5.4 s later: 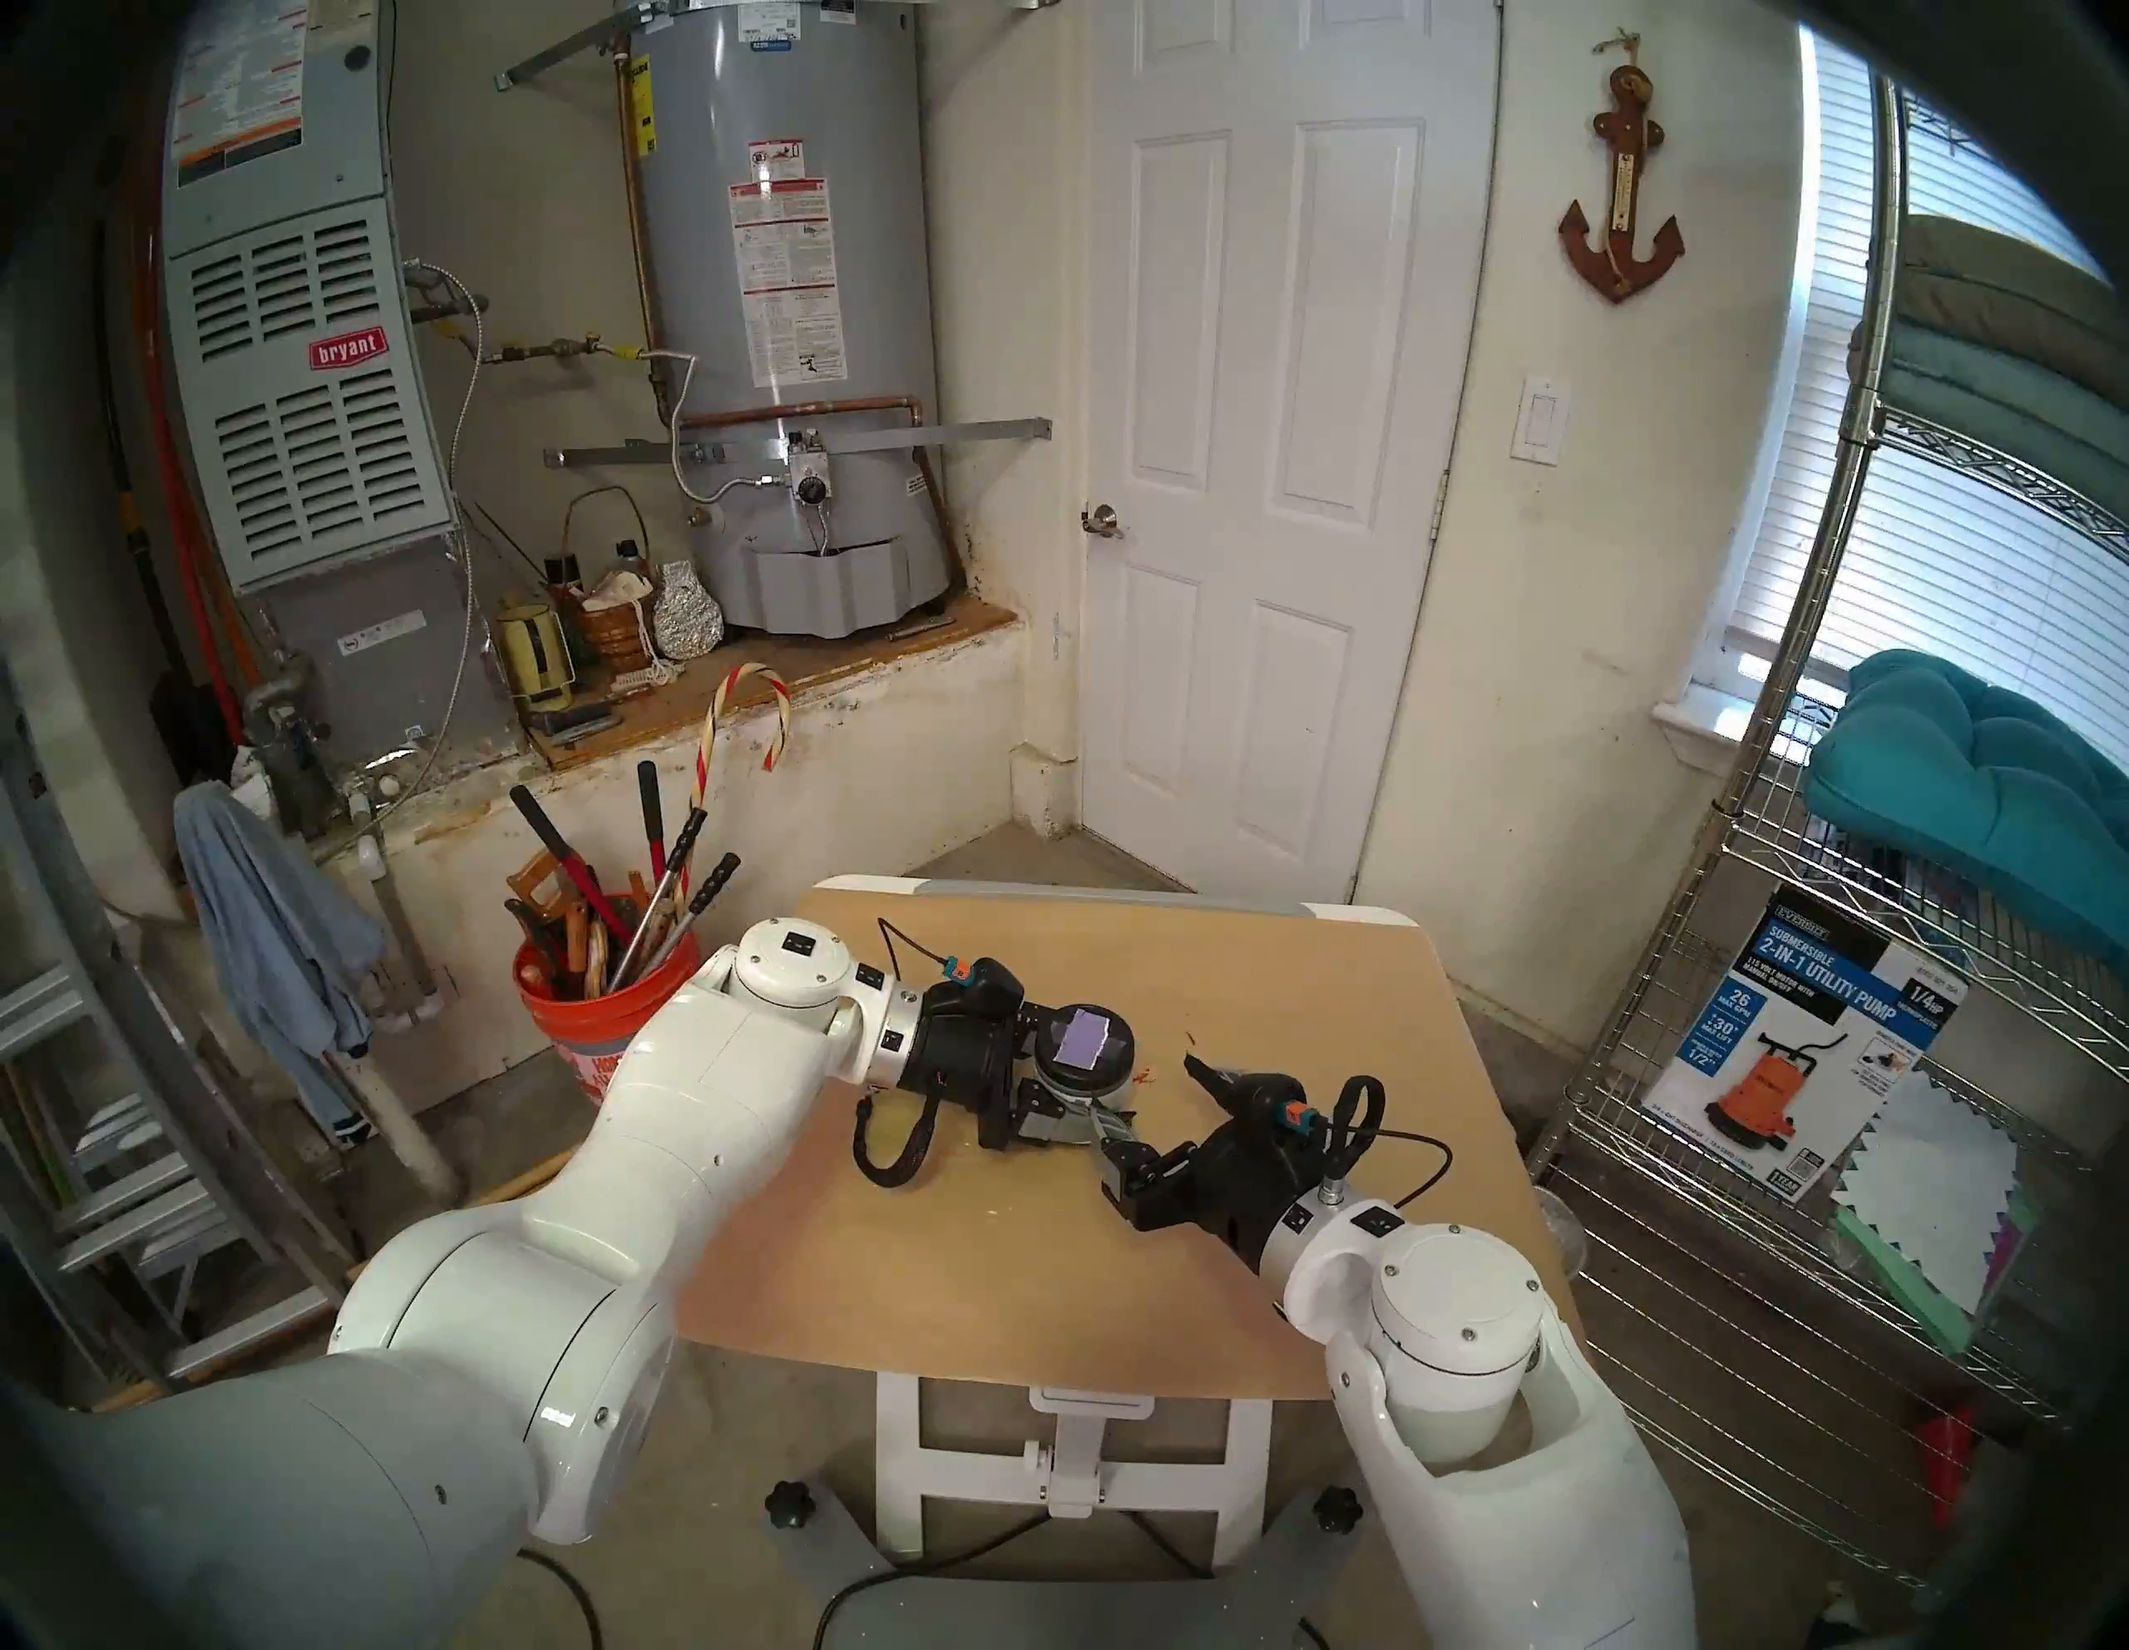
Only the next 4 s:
robot's right gripper: (1184, 1067)/(1094, 1100) (1150, 1050)/(1062, 1089) (1128, 1049)/(1043, 1096) (1112, 1016)/(1027, 1062) (1098, 1015)/(1030, 1064) (1075, 1020)/(1041, 1062) (1060, 1022)/(1038, 1068) stops

